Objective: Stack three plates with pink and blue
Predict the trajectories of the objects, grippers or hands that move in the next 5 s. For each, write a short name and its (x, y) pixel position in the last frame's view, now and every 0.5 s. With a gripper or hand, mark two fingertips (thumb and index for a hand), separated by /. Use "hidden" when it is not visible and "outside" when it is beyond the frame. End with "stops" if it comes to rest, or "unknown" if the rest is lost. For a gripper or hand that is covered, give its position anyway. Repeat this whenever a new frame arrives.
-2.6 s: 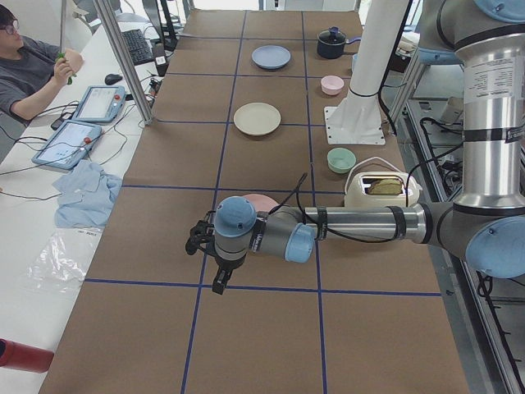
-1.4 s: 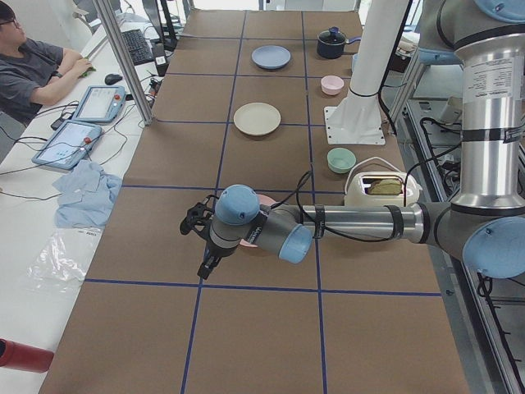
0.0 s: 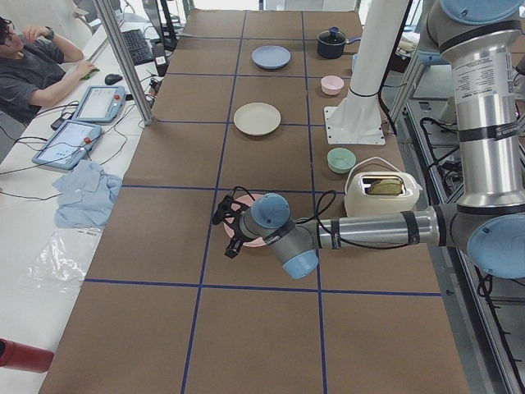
pink plate: (253, 220) (253, 220) (253, 220) (256, 215) (262, 204) (262, 179) (259, 152) (258, 127) (258, 116) stops
left gripper: (230, 257)/(233, 253) (238, 258)/(241, 253) (246, 258)/(249, 254) (252, 252)/(255, 249) (256, 238)/(259, 235) (255, 210)/(258, 207) (256, 176)/(258, 173) (259, 143)/(261, 140) (256, 130)/(259, 127) (249, 134)/(252, 131) (242, 137)/(245, 134)
human hand on the left: (26, 41)/(23, 34) (22, 39)/(17, 31) (19, 37)/(11, 28) (17, 37)/(9, 27) (20, 37)/(12, 28) stops

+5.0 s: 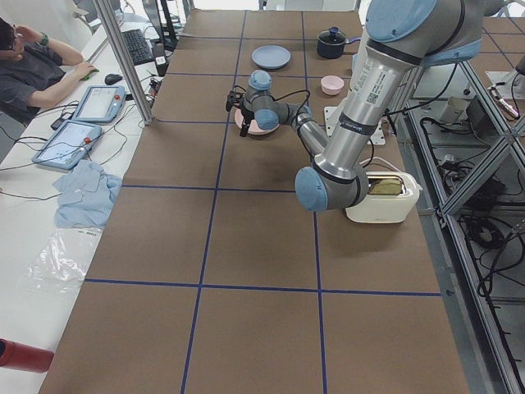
blue plate: (271, 57) (271, 57) (271, 57) (272, 57) (275, 58) (277, 60) (267, 69) (257, 79) (251, 90) (256, 108) (258, 115)
left gripper: (242, 137)/(245, 134) (223, 150)/(225, 146) (208, 165)/(206, 160) (200, 174)/(195, 167) stops
right gripper: outside (270, 17)/(271, 14) (273, 25)/(275, 22) (275, 34)/(276, 31) (275, 43)/(276, 39) (275, 51)/(275, 48) (267, 59)/(268, 56) (260, 67)/(261, 64) (255, 77)/(257, 73) (259, 90)/(261, 86) (256, 92)/(257, 88)
human hand on the right: (89, 64)/(98, 69) (91, 65)/(100, 70) (104, 70)/(115, 74) (112, 73)/(123, 77) (112, 73)/(123, 78) (111, 73)/(122, 78) (105, 70)/(116, 74) (100, 67)/(110, 71) (96, 65)/(105, 69) stops

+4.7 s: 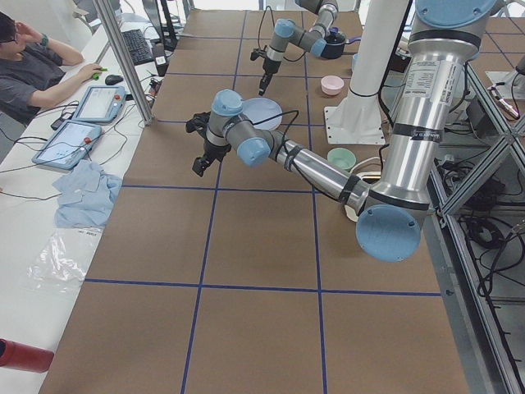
left gripper: (200, 176)/(195, 169) (202, 180)/(196, 173) (204, 213)/(202, 208) (206, 250)/(208, 248) (208, 287)/(215, 287) (212, 290)/(218, 291) (215, 294)/(221, 294) (217, 296)/(223, 297) (217, 298)/(224, 299) (219, 301)/(225, 302) (222, 304)/(229, 305)
right gripper: (261, 96)/(262, 92) (252, 89)/(253, 85) outside outside outside outside outside outside outside outside outside

